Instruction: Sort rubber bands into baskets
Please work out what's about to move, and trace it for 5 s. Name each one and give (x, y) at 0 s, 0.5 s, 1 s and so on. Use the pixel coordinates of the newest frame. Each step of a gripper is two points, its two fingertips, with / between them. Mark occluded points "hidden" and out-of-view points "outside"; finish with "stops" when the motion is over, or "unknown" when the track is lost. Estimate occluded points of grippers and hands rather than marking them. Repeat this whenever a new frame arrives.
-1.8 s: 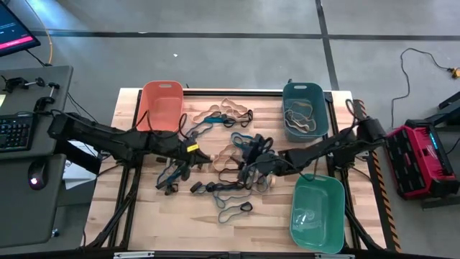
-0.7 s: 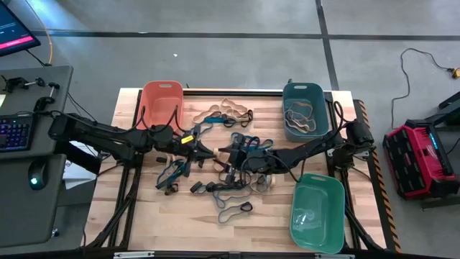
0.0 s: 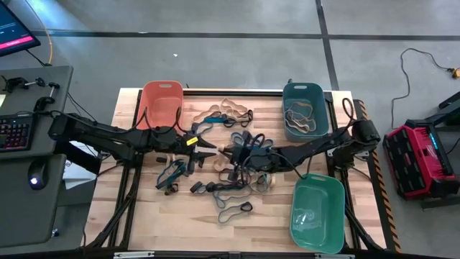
tan rubber band: (221, 155) hidden hidden hidden hidden (301, 122) (302, 118) (303, 114) stops
robot's right gripper: (219, 150)/(220, 150) (247, 124)/(247, 124) (284, 104)/(284, 104) (301, 107)/(301, 107) (302, 110)/(305, 108) (300, 109)/(307, 105) (281, 106)/(281, 106) (263, 119)/(263, 119) (259, 133)/(259, 133) (254, 152)/(254, 152) (258, 165)/(262, 160)

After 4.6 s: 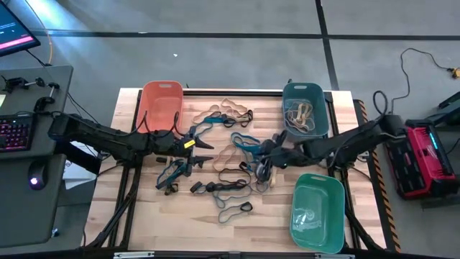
robot's right gripper: (253, 157)/(254, 156) (263, 164)/(268, 159) (273, 161)/(279, 159) (274, 160)/(280, 158) (276, 159)/(276, 159) (273, 160)/(273, 160) (276, 160)/(282, 158) (271, 158)/(274, 157) (269, 154)/(269, 154) (266, 142)/(266, 142) (289, 114)/(289, 114)

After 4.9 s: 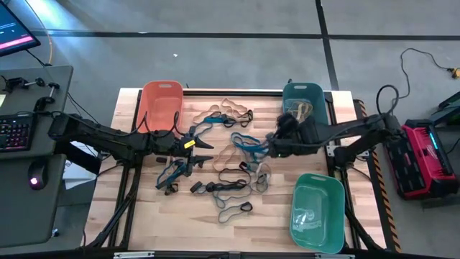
robot's left gripper: (214, 148)/(213, 157) (214, 148)/(213, 157) (214, 148)/(214, 156) (214, 148)/(214, 156) (214, 145)/(214, 154) (213, 147)/(213, 155) (211, 158)/(209, 166) (197, 177)/(195, 182) (183, 169)/(183, 170) (178, 162)/(178, 162) (180, 155)/(181, 158)
robot's right gripper: (283, 118)/(283, 118) (303, 104)/(303, 104) (304, 106)/(304, 106) (299, 113)/(300, 113) (295, 106)/(302, 104) (288, 106)/(288, 106) (264, 122)/(264, 122) (261, 132)/(261, 132) (255, 138)/(255, 138) stops

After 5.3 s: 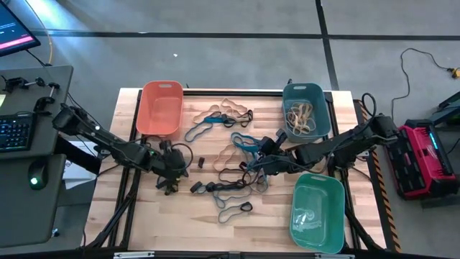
robot's left gripper: (183, 162)/(183, 163) (187, 181)/(187, 181) (179, 163)/(180, 166) (171, 158)/(174, 162) (170, 155)/(174, 159) (171, 157)/(174, 161) (172, 157)/(175, 160) (171, 158)/(174, 161) (172, 158)/(175, 161) (178, 159)/(178, 160) (187, 153)/(187, 153)

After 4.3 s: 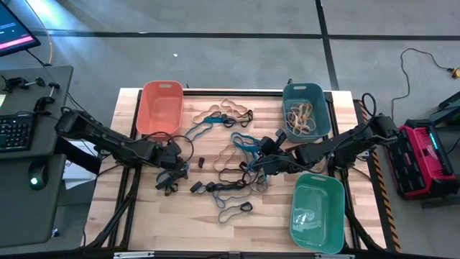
tan rubber band: hidden hidden hidden (211, 163) (217, 165) (218, 166) (218, 166) (219, 166) (220, 164) (234, 153) hidden
robot's left gripper: (174, 159)/(176, 161) (183, 155)/(183, 155) (199, 155)/(199, 155) (212, 156)/(212, 156) (218, 157)/(218, 157) (218, 158)/(218, 158) (218, 158)/(218, 158) (219, 158)/(219, 158) (216, 160)/(216, 164) (214, 159)/(215, 165) (215, 156)/(215, 162)
robot's right gripper: (253, 141)/(253, 141) (253, 141)/(253, 141) (237, 155)/(238, 154) (225, 162)/(228, 154) (221, 166)/(223, 157) (221, 166)/(221, 164) (220, 169)/(220, 166) (218, 172)/(218, 167) (218, 169)/(218, 169) (232, 148)/(232, 148) (260, 118)/(260, 118)

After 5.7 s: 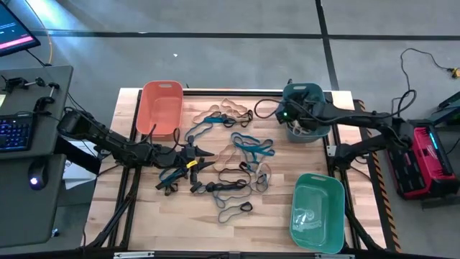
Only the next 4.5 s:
robot's left gripper: (214, 156)/(215, 162) (214, 156)/(215, 162) (214, 156)/(215, 162) (214, 156)/(215, 162) (214, 153)/(215, 159) (211, 164)/(210, 170) (212, 165)/(211, 169) (218, 166)/(216, 172) stops
robot's right gripper: (292, 103)/(292, 103) (300, 114)/(300, 114) (298, 118)/(301, 117) (295, 116)/(301, 113) (274, 118)/(274, 117) (256, 138)/(256, 138) stops

